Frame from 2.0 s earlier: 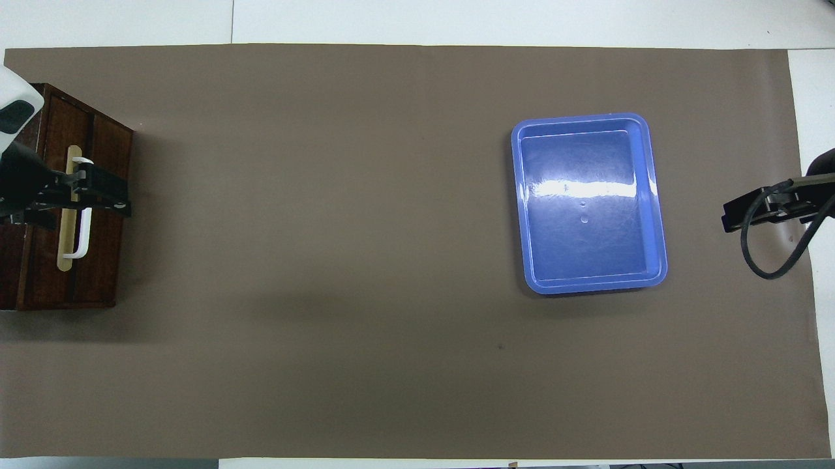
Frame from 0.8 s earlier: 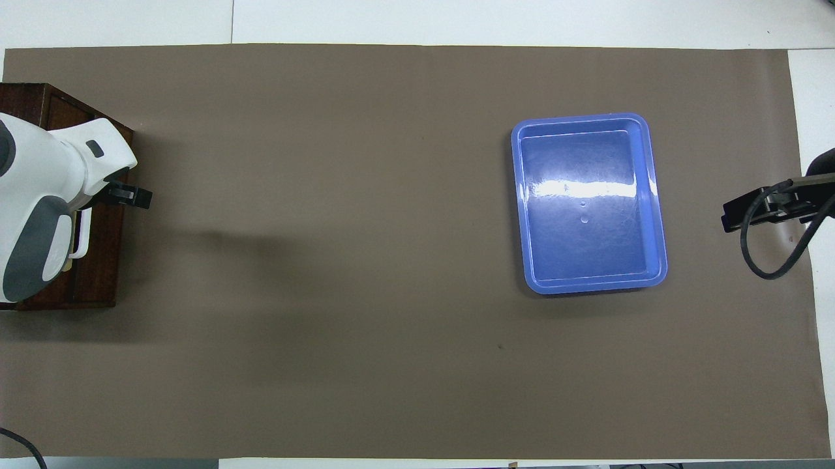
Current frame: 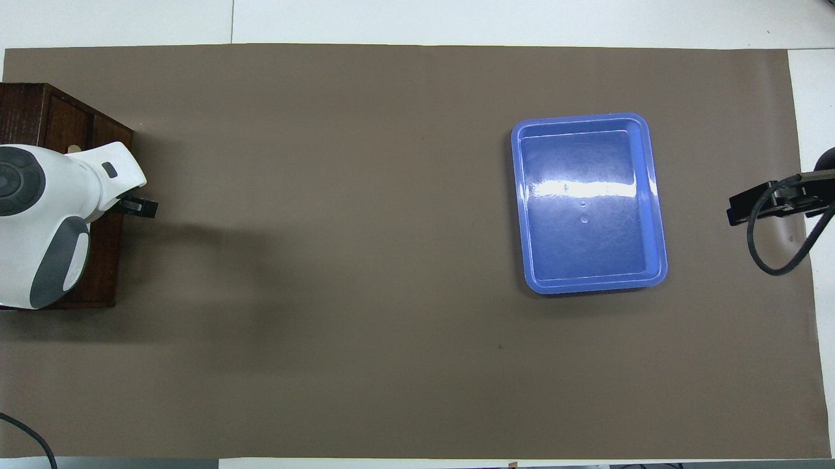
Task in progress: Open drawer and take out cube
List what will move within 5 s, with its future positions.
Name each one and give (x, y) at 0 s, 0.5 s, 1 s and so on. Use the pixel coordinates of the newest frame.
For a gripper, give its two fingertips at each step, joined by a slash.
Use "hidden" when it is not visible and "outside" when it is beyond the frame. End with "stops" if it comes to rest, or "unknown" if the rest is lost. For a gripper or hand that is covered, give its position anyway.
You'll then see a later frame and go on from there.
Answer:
wooden drawer with white handle: (65, 206) (101, 206) (120, 208) stops
yellow cube: hidden (119, 221) (157, 229) (157, 229) (157, 228) (157, 226) (156, 213) (234, 195) (341, 219) (413, 245) (424, 247)
robot's left gripper: (140, 203)/(83, 189) (247, 202)/(193, 200) (258, 201)/(202, 205) (138, 160)/(83, 193) (142, 185)/(116, 236) (147, 196)/(133, 246) (142, 193)/(136, 224) (198, 159)/(195, 195) (328, 206)/(334, 239) (398, 232)/(407, 265) (404, 231)/(413, 264)
robot's right gripper: (806, 208)/(734, 216) (801, 189)/(729, 198) (810, 187)/(738, 197) (834, 181)/(760, 190) outside/(785, 196) outside/(785, 198) outside/(775, 197) (737, 222)/(675, 207) (583, 237)/(543, 195) (498, 249)/(473, 203) (459, 243)/(440, 194)

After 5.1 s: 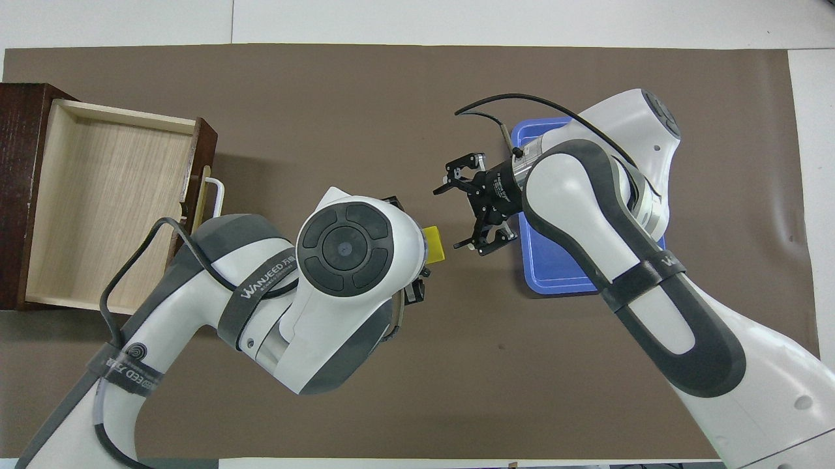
yellow cube: (424, 246) (417, 241) (416, 240) (416, 242) (417, 244) (417, 244) (418, 244) (419, 245) (419, 247) (418, 243) (448, 224)
robot's left gripper: (404, 231)/(413, 264) (396, 226)/(406, 258) (396, 226)/(405, 258) (396, 228)/(405, 260) (396, 228)/(405, 260) (396, 228)/(405, 260) (397, 229)/(406, 261) (397, 230)/(406, 262) (398, 233)/(407, 265) (390, 224)/(401, 261) (288, 173)/(308, 224)
robot's right gripper: (455, 243)/(436, 194) (446, 249)/(428, 197) (448, 273)/(430, 219) (446, 276)/(429, 223) (443, 276)/(428, 223) (429, 278)/(414, 225) (430, 278)/(417, 227) (431, 273)/(421, 227) (426, 263)/(421, 231) (425, 259)/(419, 226) (438, 248)/(433, 215)

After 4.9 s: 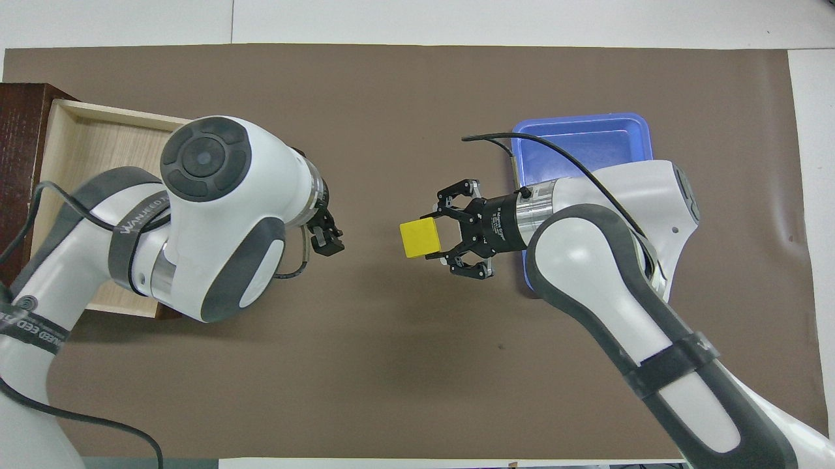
wooden drawer with white handle: (120, 208) (119, 208) (105, 208) (66, 208) stops
yellow cube: (420, 237) (511, 195) (566, 197) (557, 220) (555, 231) stops
robot's left gripper: (314, 180)/(336, 231) (225, 164)/(232, 216) (178, 157)/(170, 209) (69, 162)/(61, 216) (73, 162)/(60, 215) (129, 140)/(85, 185) (120, 209)/(47, 228) (131, 224)/(59, 239) (131, 234)/(58, 250) (112, 231)/(39, 248) (109, 230)/(36, 248)
robot's right gripper: (428, 254)/(423, 220) (514, 213)/(513, 180) (569, 213)/(567, 185) (559, 234)/(557, 208) (556, 249)/(551, 223) (566, 252)/(561, 208) (581, 225)/(573, 179) (624, 207)/(600, 165) (718, 200)/(665, 178) (813, 188)/(742, 191) outside/(773, 222)

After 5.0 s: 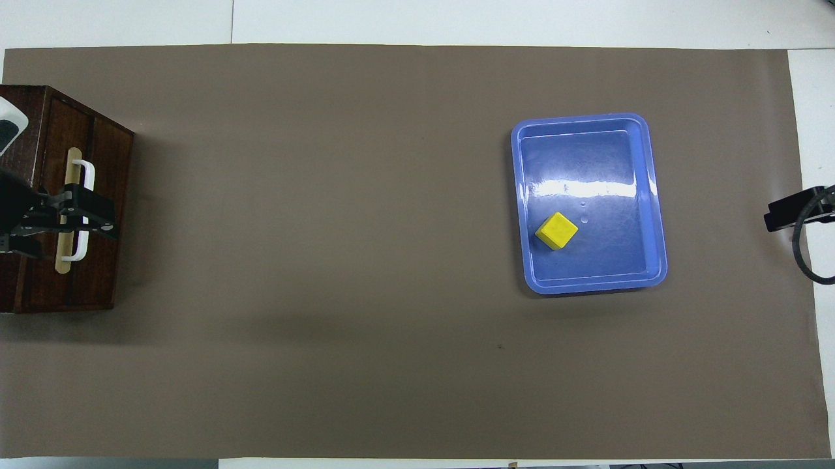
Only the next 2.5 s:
robot's right gripper: outside/(774, 222) outside/(766, 210) outside/(766, 210) outside/(765, 209) (829, 199)/(756, 209) (829, 199)/(756, 208)

